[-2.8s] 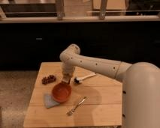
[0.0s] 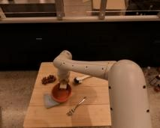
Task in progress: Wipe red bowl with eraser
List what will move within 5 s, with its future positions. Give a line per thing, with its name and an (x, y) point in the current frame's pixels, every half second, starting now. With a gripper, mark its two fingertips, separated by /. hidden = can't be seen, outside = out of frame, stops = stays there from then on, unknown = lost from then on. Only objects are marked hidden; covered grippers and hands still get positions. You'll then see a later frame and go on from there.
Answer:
red bowl: (62, 92) (62, 92) (62, 92) (62, 93) (62, 93) (62, 92) (63, 92) (64, 91) (66, 90) stops
white and black eraser: (63, 86) (63, 87) (62, 89) (61, 93) (61, 96) (65, 96) (65, 92) (62, 90) (61, 92) (63, 93) (64, 91)
robot's right gripper: (63, 82)/(62, 82) (63, 83)/(62, 83) (61, 86)/(60, 86) (59, 90)/(58, 90) (59, 93)/(58, 93) (64, 93)/(63, 93) (66, 89)/(65, 89) (61, 87)/(60, 87) (58, 90)/(57, 90) (63, 91)/(62, 92) (67, 90)/(66, 90)

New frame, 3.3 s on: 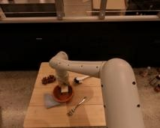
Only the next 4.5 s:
red bowl: (63, 92) (65, 90) stops
white and black eraser: (64, 89) (59, 90) (63, 93) (64, 91) (64, 89) (65, 89) (66, 92) (68, 95) (70, 92) (68, 89)
robot's right gripper: (64, 87)/(63, 87) (58, 88)/(57, 89) (62, 91)/(61, 91) (66, 91)/(65, 91) (68, 87)/(67, 87) (63, 86)/(62, 86) (61, 90)/(60, 90) (66, 92)/(65, 92) (70, 88)/(69, 88) (67, 86)/(66, 86)

